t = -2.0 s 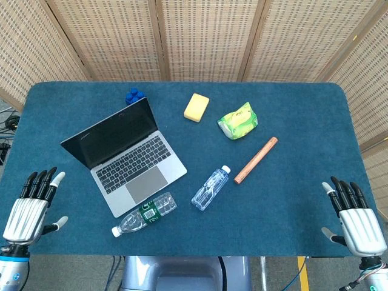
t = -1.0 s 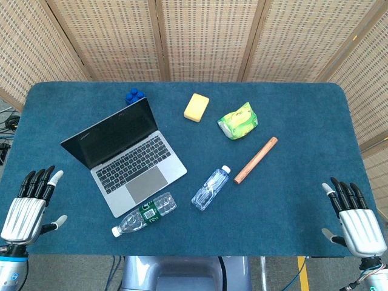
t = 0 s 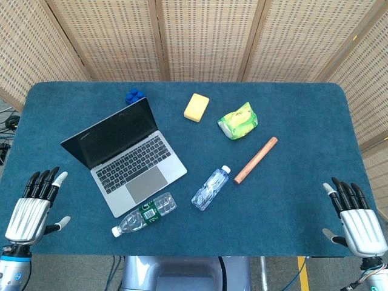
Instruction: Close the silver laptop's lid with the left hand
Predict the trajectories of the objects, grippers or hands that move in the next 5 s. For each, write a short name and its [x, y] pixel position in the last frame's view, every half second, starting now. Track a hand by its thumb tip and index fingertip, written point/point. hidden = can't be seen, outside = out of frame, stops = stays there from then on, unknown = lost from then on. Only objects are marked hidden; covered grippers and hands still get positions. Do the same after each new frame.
left robot hand: [69, 218]/[66, 173] [69, 206]/[70, 171] [65, 177]/[72, 145] [61, 155]/[71, 126] [62, 145]/[73, 119] [64, 142]/[76, 119] [67, 143]/[80, 122] [72, 147]/[84, 127] [75, 147]/[90, 130] [77, 147]/[95, 134] [82, 149]/[101, 138]

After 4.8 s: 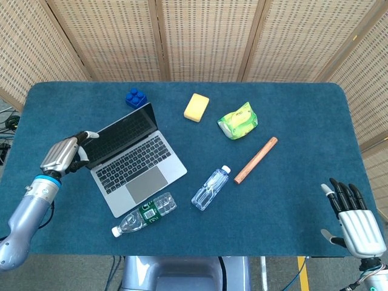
silver laptop: [129, 161] [132, 164] [135, 167] [137, 170] [138, 172] stops
left robot hand: [80, 147]/[98, 136] [86, 151]/[105, 142] [92, 155]/[113, 145] [98, 158]/[120, 149] [105, 162]/[127, 154] [112, 167]/[134, 159] [120, 175]/[142, 167] [125, 181]/[146, 174] [129, 187]/[149, 180] [130, 191]/[150, 185] [130, 194]/[149, 189]

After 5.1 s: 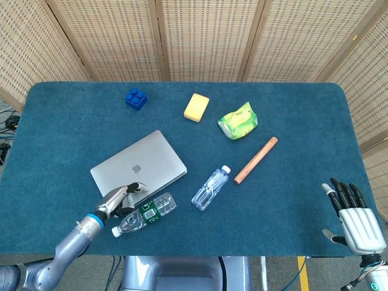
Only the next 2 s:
left robot hand: [130, 195]/[149, 190] [128, 191]/[147, 184] [108, 199]/[105, 156] [81, 215]/[78, 171] [64, 224]/[62, 180]

